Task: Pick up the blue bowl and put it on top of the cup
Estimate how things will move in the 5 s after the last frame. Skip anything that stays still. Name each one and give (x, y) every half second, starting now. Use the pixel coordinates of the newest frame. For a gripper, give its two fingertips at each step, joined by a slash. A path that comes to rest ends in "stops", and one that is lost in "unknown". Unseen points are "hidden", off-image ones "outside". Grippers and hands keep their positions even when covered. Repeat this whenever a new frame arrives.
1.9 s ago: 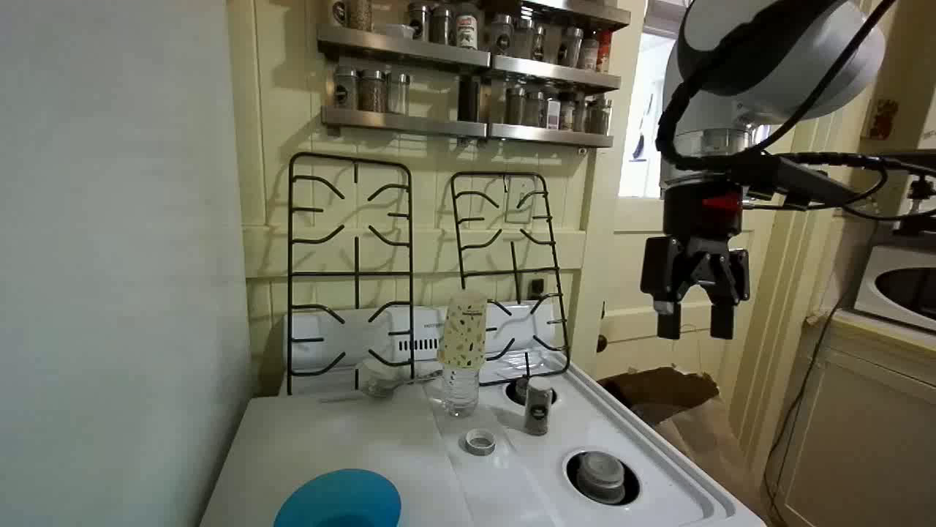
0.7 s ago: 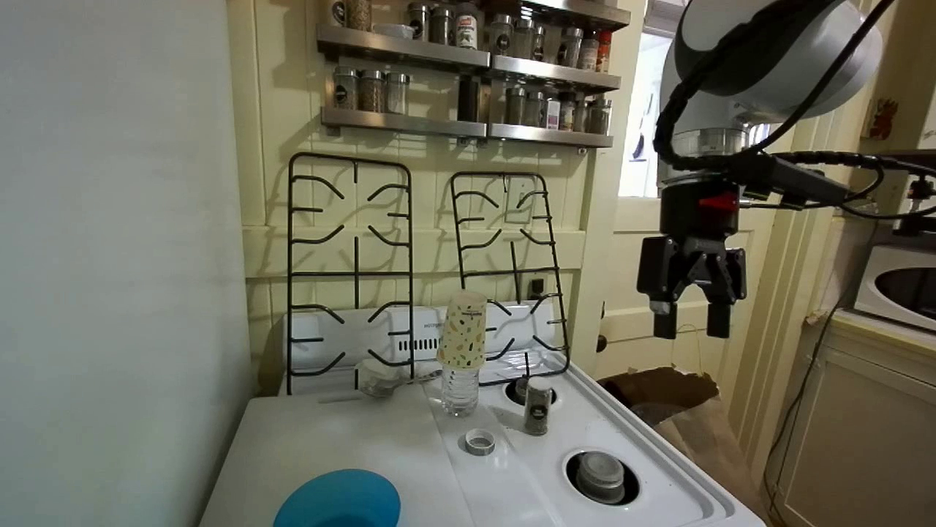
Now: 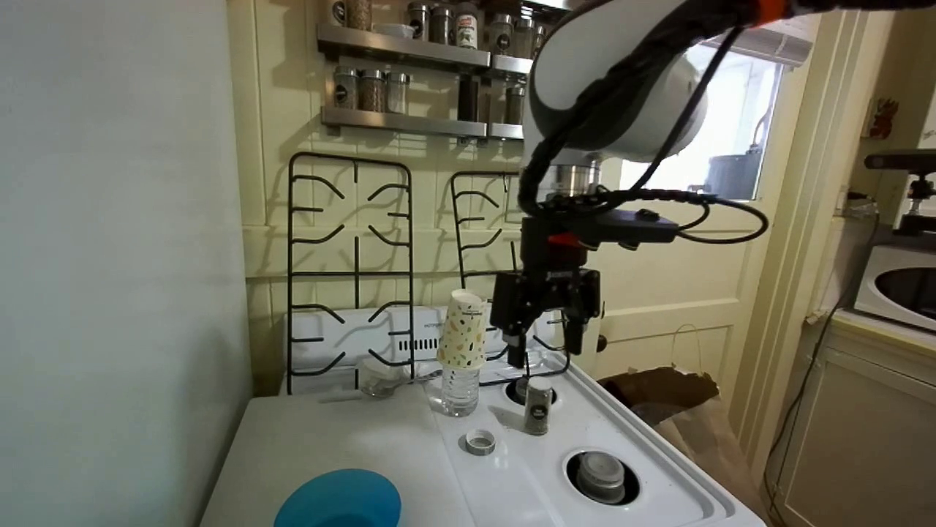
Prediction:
blue plastic bowl: (338, 512) (338, 512) (338, 512) (338, 512) (336, 516) (317, 500) (335, 426) (374, 368) (436, 260) (486, 219) (512, 220)
gripper: (572, 352)/(520, 366) (525, 369)/(475, 385) (471, 413)/(423, 435) (393, 469)/(345, 509) (363, 482)/(343, 500) (352, 468)/(350, 469) (380, 395)/(378, 396) (430, 337)/(428, 338) (471, 250)/(469, 250) (538, 219)/(536, 219) (554, 220)/(552, 220)

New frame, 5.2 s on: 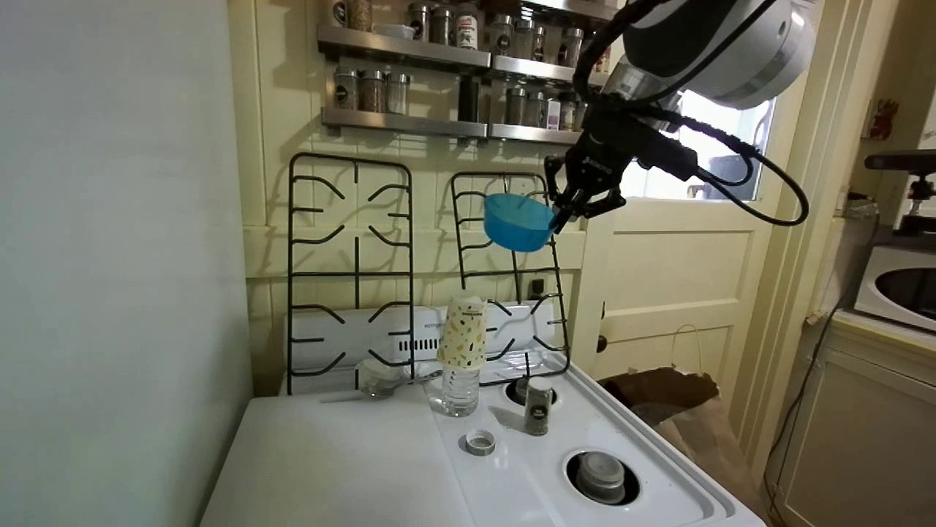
blue plastic bowl: (519, 222) (510, 231) (501, 243) (482, 259) (477, 270) (476, 280) (475, 290) (482, 295) (468, 280) stops
gripper: (554, 231)/(552, 231) (545, 239)/(543, 238) (536, 250)/(534, 250) (515, 266)/(513, 266) (508, 278)/(506, 278) (505, 283)/(503, 283) (514, 285)/(490, 274) (517, 285)/(488, 273) (504, 282)/(502, 281) (503, 281)/(502, 280) (500, 268)/(498, 267)

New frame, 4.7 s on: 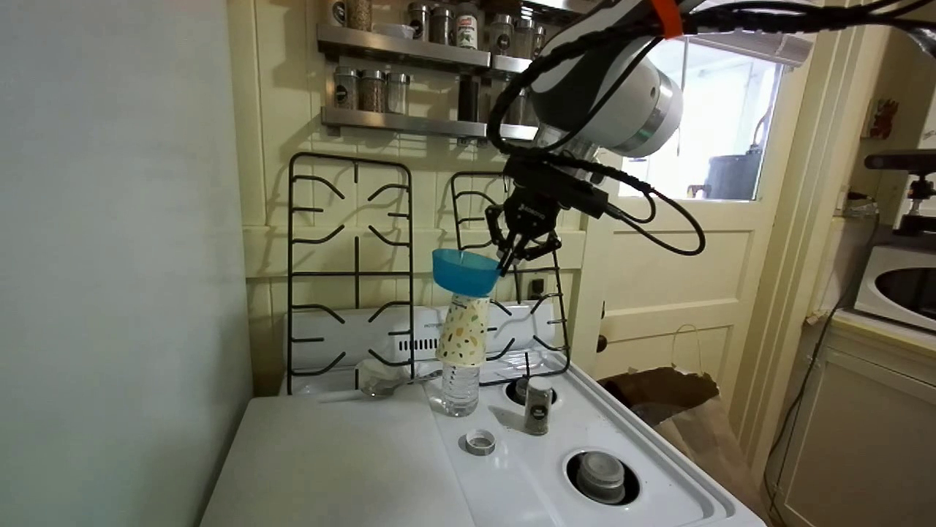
gripper: (501, 275)/(500, 274) (501, 271)/(500, 270) (505, 274)/(503, 274) (507, 275)/(506, 274) (510, 277)/(508, 277) (510, 279)/(508, 278) (509, 282)/(507, 281) (508, 283)/(506, 283) (506, 283)/(504, 282) (514, 290)/(501, 285) (531, 294)/(488, 279)

